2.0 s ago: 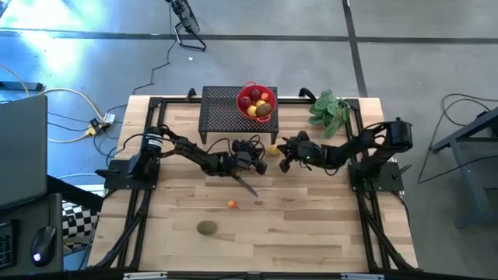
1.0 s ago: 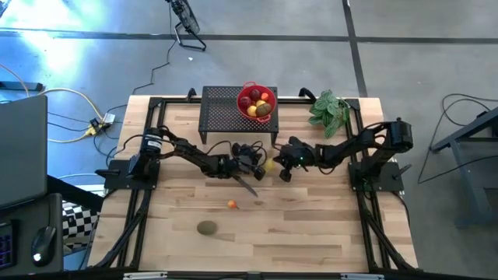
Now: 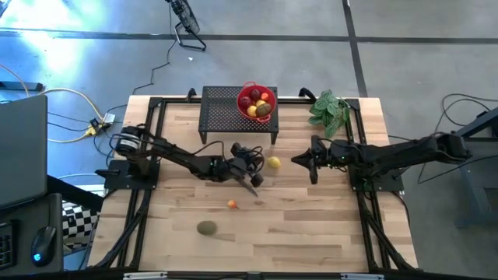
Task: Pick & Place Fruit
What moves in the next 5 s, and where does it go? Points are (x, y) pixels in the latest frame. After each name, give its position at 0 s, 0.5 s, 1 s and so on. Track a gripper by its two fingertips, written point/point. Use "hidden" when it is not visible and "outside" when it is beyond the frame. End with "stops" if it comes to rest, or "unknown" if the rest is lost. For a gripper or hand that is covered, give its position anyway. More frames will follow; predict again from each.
yellow lemon: (274, 163) (275, 155) (273, 148) (273, 148) (273, 148) (273, 148) (273, 148) (272, 150) hidden (290, 163) (299, 166)
robot's left gripper: (264, 157)/(264, 157) (259, 160)/(259, 160) (244, 161)/(244, 161) (238, 163)/(238, 163) (237, 174)/(237, 174) (238, 167)/(238, 167) stops
robot's right gripper: (291, 159)/(291, 159) (290, 160)/(290, 160) (287, 161)/(287, 160) (271, 161)/(271, 161) (277, 157)/(277, 157) (275, 154)/(275, 153) (272, 144)/(272, 144) (271, 145)/(271, 145) (270, 145)/(270, 145) (270, 152)/(270, 152) (289, 156)/(289, 156)

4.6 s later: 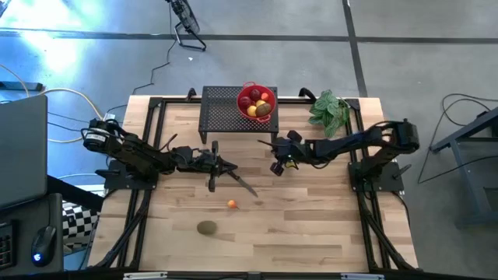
yellow lemon: (290, 163) (301, 166) (306, 169) (299, 168) (293, 167) (286, 168) (280, 169) (277, 169) (280, 169) (284, 168) (288, 169)
robot's right gripper: (271, 152)/(271, 152) (299, 160)/(299, 160) (319, 172)/(319, 172) (320, 167)/(320, 167) (305, 147)/(305, 147) (300, 145)/(300, 145) (299, 144)/(299, 144) (286, 138)/(286, 138) (286, 141)/(286, 141) (274, 140)/(274, 140) (292, 149)/(292, 149)

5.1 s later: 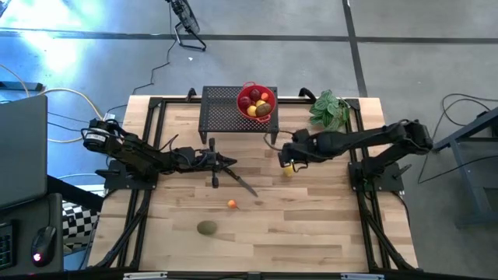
robot's right gripper: (293, 154)/(293, 154) (291, 162)/(299, 160) (285, 164)/(297, 161) (285, 168)/(296, 164) (286, 168)/(295, 165) (286, 170)/(296, 167) (288, 171)/(298, 168) (289, 171)/(298, 168) (289, 170)/(298, 167) (286, 171)/(295, 167) (269, 156)/(277, 151)

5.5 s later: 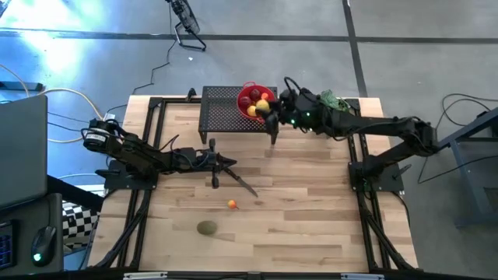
yellow lemon: (262, 106) (264, 94) stops
robot's right gripper: (256, 112)/(262, 106) (257, 93)/(265, 88) (259, 90)/(263, 87) (265, 91)/(268, 87) (262, 102)/(265, 98) (262, 101)/(265, 97) (262, 101)/(265, 97) (262, 100)/(265, 96) (260, 118)/(263, 113) (269, 125)/(272, 120) (295, 133)/(296, 129)

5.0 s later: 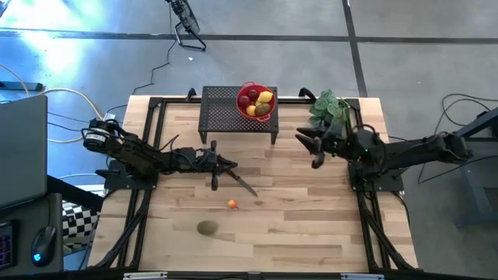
robot's left gripper: (238, 164)/(238, 164) (247, 170)/(247, 170) (243, 182)/(243, 182) (220, 194)/(220, 194) (219, 197)/(219, 197) (221, 193)/(221, 193) (235, 186)/(235, 186) (242, 187)/(242, 187) (241, 183)/(238, 194) (238, 186)/(235, 200) (236, 194)/(232, 207)
robot's right gripper: (295, 133)/(296, 129) (301, 142)/(302, 138) (300, 144)/(301, 139) (299, 139)/(301, 134) (297, 141)/(299, 136) stops

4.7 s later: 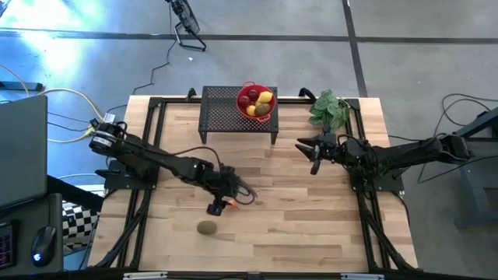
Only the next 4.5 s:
orange-red cherry: (232, 204) (232, 204) (232, 204) (232, 204) (232, 204) (232, 204) (232, 204) (233, 205) hidden (258, 141)
robot's left gripper: (237, 191)/(233, 203) (235, 195)/(231, 207) (236, 199)/(232, 211) (236, 199)/(232, 211) (235, 199)/(231, 210) (236, 199)/(232, 211) (235, 201)/(233, 209) (237, 202)/(235, 209) (250, 185)/(248, 192) (258, 138)/(258, 146)

